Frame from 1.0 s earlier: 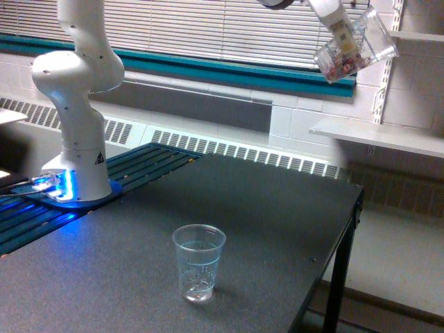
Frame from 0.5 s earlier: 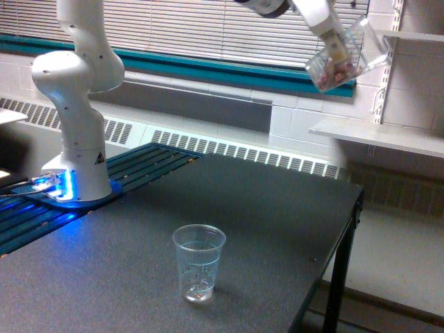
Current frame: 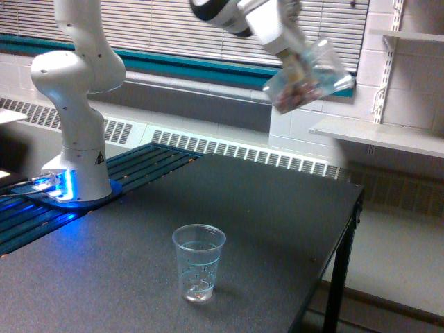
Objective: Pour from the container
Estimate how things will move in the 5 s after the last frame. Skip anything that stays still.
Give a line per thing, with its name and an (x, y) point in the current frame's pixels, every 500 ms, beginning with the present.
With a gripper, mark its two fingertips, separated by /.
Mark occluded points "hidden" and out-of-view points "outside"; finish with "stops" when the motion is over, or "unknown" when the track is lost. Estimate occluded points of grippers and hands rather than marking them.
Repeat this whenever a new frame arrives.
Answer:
clear plastic container: (308, 77) (254, 110) (218, 148) (192, 164) (181, 179) (163, 175) (157, 174) (156, 178) (156, 182) (155, 184) (152, 188)
red wrapped candies: (296, 95) (239, 129) (204, 164) (178, 177) (167, 189) (148, 185) (141, 184) (141, 187) (141, 189) (140, 191) (140, 195)
gripper: (304, 83)/(306, 84) (250, 117)/(252, 117) (217, 152)/(219, 152) (192, 168)/(193, 168) (183, 182)/(185, 182) (161, 177)/(163, 177) (158, 176)/(159, 176) (161, 178)/(162, 178) (159, 183)/(160, 183) (157, 184)/(158, 184) (154, 187)/(155, 187)

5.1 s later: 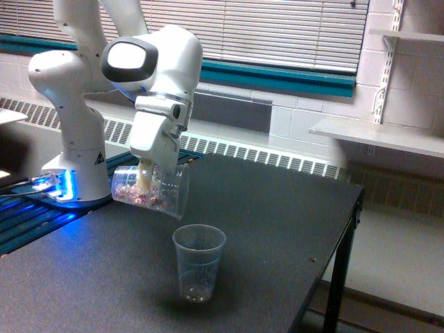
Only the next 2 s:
red wrapped candies: (139, 196) (143, 195) (141, 194) (148, 198) (195, 244)

